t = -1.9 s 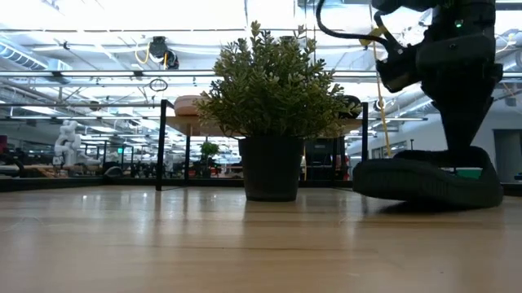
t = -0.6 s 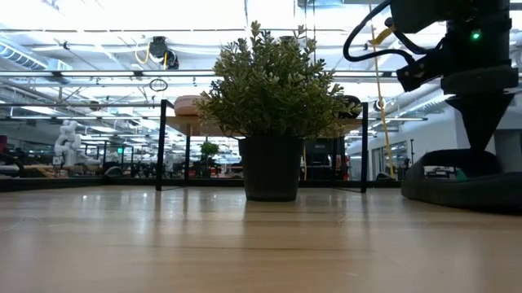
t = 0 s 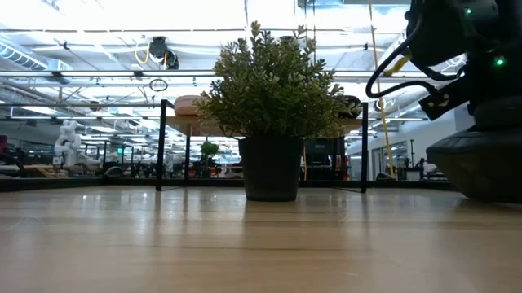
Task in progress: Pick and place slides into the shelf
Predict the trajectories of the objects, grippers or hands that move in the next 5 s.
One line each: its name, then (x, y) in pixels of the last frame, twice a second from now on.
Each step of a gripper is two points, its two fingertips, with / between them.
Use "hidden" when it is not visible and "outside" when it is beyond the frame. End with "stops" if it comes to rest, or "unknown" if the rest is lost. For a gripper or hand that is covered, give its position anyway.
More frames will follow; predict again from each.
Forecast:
black slide sandal: (492, 167) (477, 174) (476, 182) (476, 182) (476, 182) (476, 182) (476, 182) (476, 182) (471, 182) (470, 182) (460, 181)
robot's right gripper: (510, 166)/(510, 166) (491, 138)/(491, 138) (483, 116)/(483, 116) (476, 108)/(476, 108) (486, 118)/(483, 118) (494, 136)/(489, 133) (495, 152)/(490, 147) (478, 153)/(474, 147) (462, 156)/(460, 149) (465, 164)/(462, 156) (448, 161)/(446, 153)

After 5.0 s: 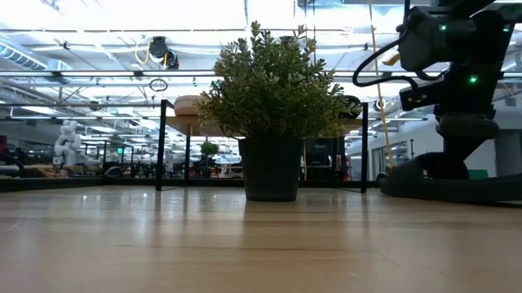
black slide sandal: (460, 181) (451, 180) (450, 179) (449, 177) (449, 177) (456, 153) (465, 123) (448, 94) (391, 68) (334, 42) (297, 36)
robot's right gripper: (448, 161)/(446, 153) (433, 158)/(433, 149) (426, 156)/(425, 147) (421, 154)/(419, 145) (420, 162)/(418, 157) (418, 161)/(418, 161) (445, 142)/(444, 142) (475, 81)/(475, 81) (431, 18)/(431, 18) (336, 14)/(336, 14) (305, 48)/(305, 48)

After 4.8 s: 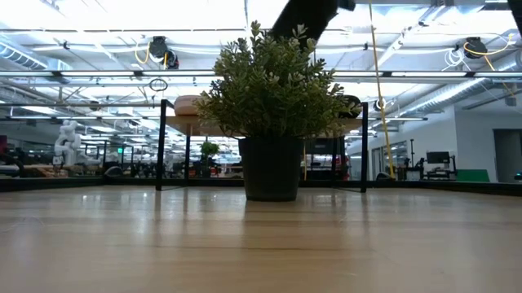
black slide sandal: (300, 26) (292, 51) (285, 74) (281, 88) (279, 96) (279, 98) (279, 99) stops
robot's right gripper: (311, 39)/(311, 39) (298, 49)/(298, 49) (297, 73)/(297, 73) (299, 77)/(299, 77) (304, 95)/(304, 95) (306, 94)/(306, 94) (308, 94)/(308, 94) (303, 104)/(303, 104) (301, 100)/(301, 100) (302, 100)/(302, 100) (306, 100)/(306, 100)

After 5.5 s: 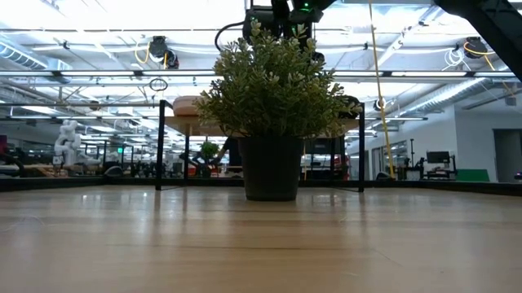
wooden shelf with black legs: (262, 135) (262, 135) (256, 135) stops
robot's right gripper: (301, 99)/(301, 99) (300, 100)/(300, 100) (291, 102)/(292, 101) (287, 104)/(290, 101) (285, 106)/(292, 99) (286, 100)/(293, 93) (285, 86)/(293, 80) (303, 70)/(306, 67) (286, 62)/(284, 64) (294, 79)/(290, 81) (288, 93)/(283, 92)

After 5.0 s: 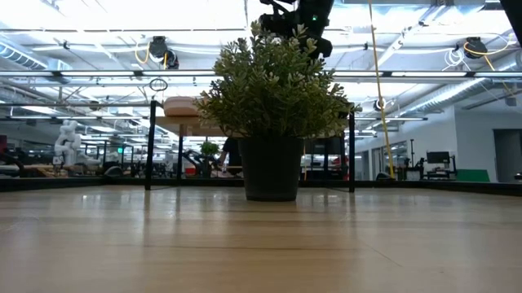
robot's right gripper: (288, 93)/(283, 92) (283, 93)/(280, 91) (280, 92)/(278, 89) (283, 92)/(280, 90) (281, 92)/(279, 90) (284, 99)/(281, 96) (281, 98)/(279, 95) (280, 98)/(278, 95) (289, 94)/(287, 91) (314, 2)/(316, 9) outside

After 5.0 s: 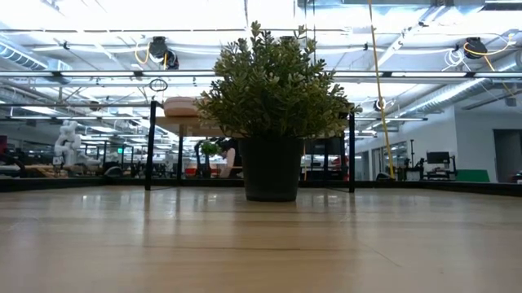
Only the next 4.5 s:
robot's left gripper: outside (111, 43)/(98, 18) (112, 81)/(100, 59) (116, 107)/(106, 89) (117, 107)/(106, 94) (113, 134)/(106, 121) (134, 88)/(127, 72) (124, 97)/(111, 84) (116, 89)/(102, 74) (116, 89)/(103, 70)
robot's right gripper: outside outside outside/(428, 1) (438, 19)/(414, 41) (419, 68)/(404, 85) (409, 79)/(398, 93) (436, 51)/(413, 68) (435, 44)/(413, 63) stops

